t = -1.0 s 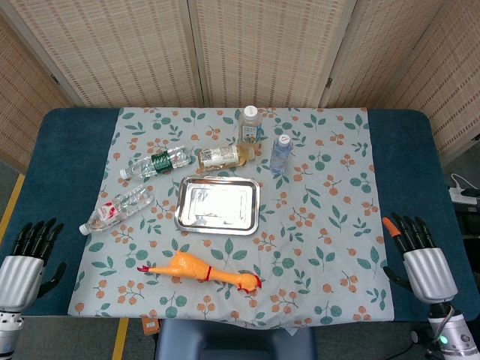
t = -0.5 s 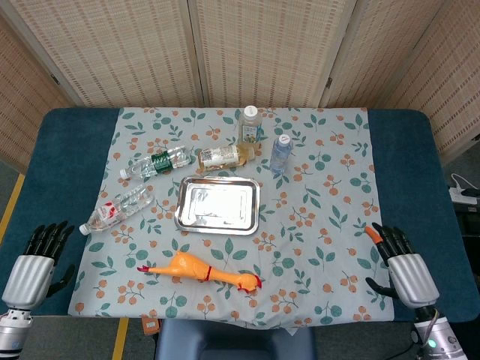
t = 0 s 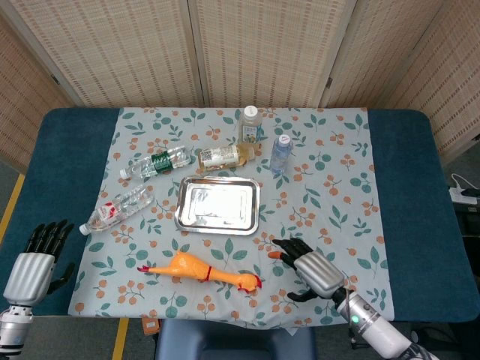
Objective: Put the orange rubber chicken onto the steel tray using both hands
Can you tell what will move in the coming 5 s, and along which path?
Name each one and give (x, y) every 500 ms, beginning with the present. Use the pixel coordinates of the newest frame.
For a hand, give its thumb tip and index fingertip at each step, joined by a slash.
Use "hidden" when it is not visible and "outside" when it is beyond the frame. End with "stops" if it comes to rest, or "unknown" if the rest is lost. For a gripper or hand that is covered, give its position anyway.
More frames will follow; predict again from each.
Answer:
orange rubber chicken: (199, 272) (199, 272) (199, 272) (200, 268) (201, 260) (190, 254) (184, 243) (180, 238) (179, 235) (181, 240) (181, 238)
left robot hand: (73, 263)/(73, 224) (71, 263)/(72, 224) (72, 262)/(72, 223) (81, 267)/(82, 228) (107, 280)/(111, 240) (141, 280)/(145, 236) (162, 261)/(164, 217) (169, 253)/(170, 214) (165, 247)/(167, 221) (170, 252)/(173, 227) (173, 253)/(173, 212)
right robot hand: (288, 294)/(269, 254) (245, 292)/(235, 269) (232, 287)/(224, 269) (229, 279)/(224, 266) (231, 262)/(227, 252) (221, 256)/(217, 245) (215, 248)/(212, 237) (211, 244)/(208, 233) (214, 241)/(211, 230) stops

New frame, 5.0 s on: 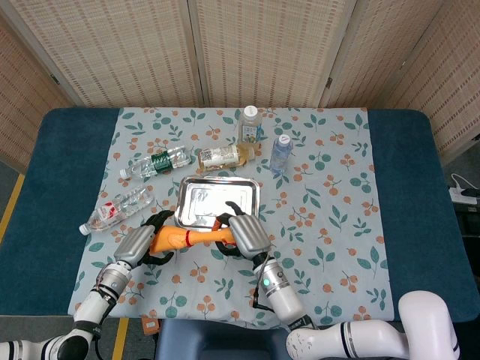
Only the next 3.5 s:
orange rubber chicken: (181, 238) (180, 235) (186, 232) (199, 220) (212, 207) (215, 211) stops
left robot hand: (173, 253)/(173, 212) (168, 245)/(172, 223) (173, 248)/(175, 218) (175, 248)/(176, 204) (156, 234)/(154, 191) (150, 234)/(148, 192) (134, 240)/(133, 197) (73, 267)/(69, 226)
right robot hand: (216, 241)/(213, 231) (216, 240)/(214, 229) (221, 236)/(219, 224) (232, 224)/(230, 213) (243, 214)/(243, 198) (249, 221)/(248, 187) (265, 229)/(262, 179) (345, 269)/(347, 215)

